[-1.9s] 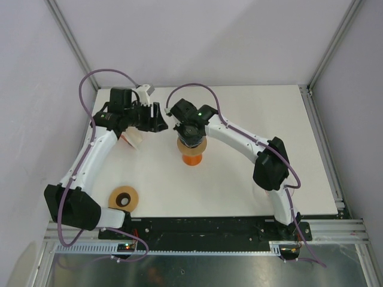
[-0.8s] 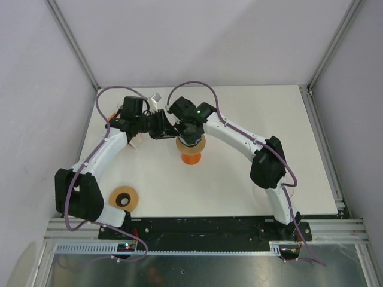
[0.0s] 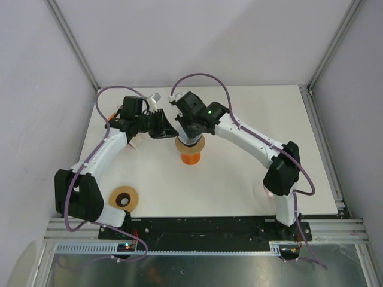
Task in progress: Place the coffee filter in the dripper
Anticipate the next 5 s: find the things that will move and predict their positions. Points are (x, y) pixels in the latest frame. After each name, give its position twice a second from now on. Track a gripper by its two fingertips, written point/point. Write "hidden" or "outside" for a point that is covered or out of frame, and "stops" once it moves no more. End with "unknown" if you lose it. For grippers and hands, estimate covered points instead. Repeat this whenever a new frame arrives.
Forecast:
clear glass carafe: hidden hidden hidden (130, 115) (130, 115) (130, 115) (130, 115) (130, 113) (132, 112) (136, 112) (141, 113)
robot's left gripper: (176, 135)/(178, 134) (171, 128)/(176, 127) (168, 125)/(175, 124) (144, 102)/(159, 104) (124, 102)/(139, 101) (112, 98)/(123, 97) (111, 103)/(120, 102) (118, 104)/(119, 104) (122, 103)/(122, 103) (125, 102)/(125, 102) (130, 100)/(130, 100)
robot's right gripper: (190, 134)/(190, 134) (192, 128)/(192, 128) (193, 125)/(193, 125) (199, 119)/(211, 113) (216, 125)/(231, 121) (220, 130)/(234, 126) stops

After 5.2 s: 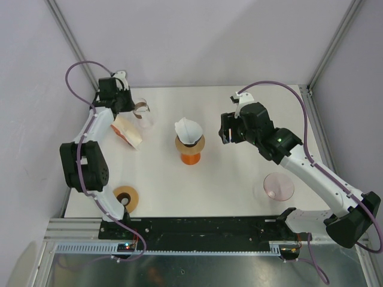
clear glass carafe: (142, 114) (147, 131) (155, 152) (165, 175) (188, 185) (220, 172) (227, 166) (232, 161) stops
robot's left gripper: (134, 105)/(134, 105) (137, 121)/(137, 121) (148, 140)/(148, 140) (163, 162)/(163, 162) (187, 172)/(187, 172) (221, 159)/(221, 159) (235, 151)/(235, 151) (234, 148)/(234, 148) (232, 147)/(235, 152) (226, 132)/(235, 149) (199, 123)/(210, 143)
robot's right gripper: (220, 132)/(235, 128) (219, 133)/(233, 129) (216, 135)/(231, 131) (216, 137)/(231, 133) (221, 136)/(237, 133) (262, 131)/(278, 135) (267, 132)/(283, 137) (265, 133)/(281, 137) (265, 133)/(281, 137) (263, 134)/(278, 137) (260, 135)/(275, 138)

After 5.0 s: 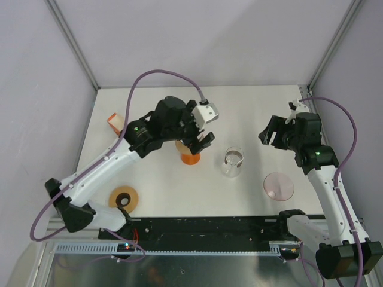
wooden ring dripper holder: (123, 199) (123, 199) (123, 199) (123, 199) (124, 199) (125, 199) (127, 180) (139, 147) (189, 146) (228, 154) (235, 157)
robot's left gripper: (198, 123)/(209, 143) (131, 130)/(149, 142) (105, 176)/(123, 185) (113, 178)/(125, 193) (117, 183)/(127, 198) (121, 190)/(126, 197) (125, 177)/(129, 182) (125, 136)/(131, 142) (184, 121)/(188, 129) (232, 145)/(234, 152) (235, 144)/(237, 151)
robot's right gripper: (260, 135)/(275, 138) (260, 139)/(276, 141) (261, 144)/(278, 144) (258, 146)/(275, 144) (255, 147)/(273, 145) (253, 148)/(271, 145) (248, 148)/(265, 146) (243, 144)/(260, 145) (259, 137)/(275, 142) (274, 136)/(290, 143) (273, 137)/(289, 143)

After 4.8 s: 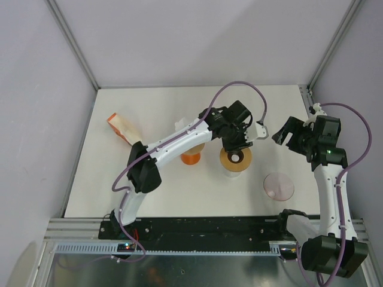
transparent pink cone dripper: (278, 187) (278, 187) (278, 187) (278, 187) (278, 187) (278, 187) (278, 187) (278, 187) (278, 187) (268, 194) (256, 201)
robot's left gripper: (235, 145)/(236, 152) (235, 145)/(236, 152) (235, 143)/(237, 152) (238, 134)/(240, 152) (234, 120)/(240, 139) (196, 113)/(205, 130) (180, 117)/(189, 135) stops
robot's right gripper: (274, 136)/(290, 143) (273, 136)/(289, 143) (271, 137)/(288, 143) (271, 137)/(287, 143) (272, 137)/(288, 143) (266, 151)/(284, 142) (273, 179)/(280, 163) (280, 184)/(285, 168) (277, 182)/(280, 172) (272, 180)/(272, 179) (254, 189)/(254, 188)

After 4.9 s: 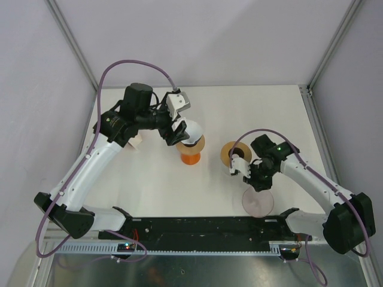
transparent pink cone dripper: (258, 202) (243, 197) (227, 182) (228, 156) (236, 145) (239, 145) (238, 145) (238, 142) (238, 143) (236, 144) (235, 144)
robot's left gripper: (181, 118)/(189, 136) (181, 118)/(190, 136) (181, 117)/(190, 134) (183, 113)/(193, 129) (202, 114)/(212, 126) (222, 129)/(231, 139) (225, 134)/(230, 139) (228, 125)/(234, 132) (228, 130)/(233, 136) (227, 140)/(228, 141) (228, 140)/(228, 141)
robot's right gripper: (257, 190)/(257, 189) (243, 184)/(243, 184) (227, 172)/(227, 172) (233, 146)/(233, 146) (252, 140)/(252, 140) (251, 144)/(251, 144) (248, 144)/(248, 144) (250, 138)/(250, 138) (249, 141)/(249, 141) (246, 143)/(247, 143) (246, 144)/(247, 144)

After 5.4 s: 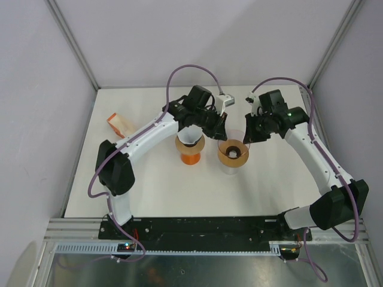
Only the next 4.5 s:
robot's left gripper: (226, 140)/(227, 140) (226, 140)/(226, 141) (225, 140)/(226, 140) (225, 140)/(225, 141) (226, 138)/(227, 139) (226, 137)/(227, 138) (224, 141)/(228, 146) (224, 142)/(231, 149) (225, 134)/(233, 144) (211, 112)/(222, 124)
robot's right gripper: (244, 142)/(244, 142) (243, 142)/(243, 142) (242, 142)/(242, 142) (241, 142)/(242, 142) (242, 142)/(242, 142) (242, 141)/(242, 141) (237, 140)/(239, 140) (239, 139)/(243, 138) (241, 135)/(247, 134) (244, 131)/(253, 129)

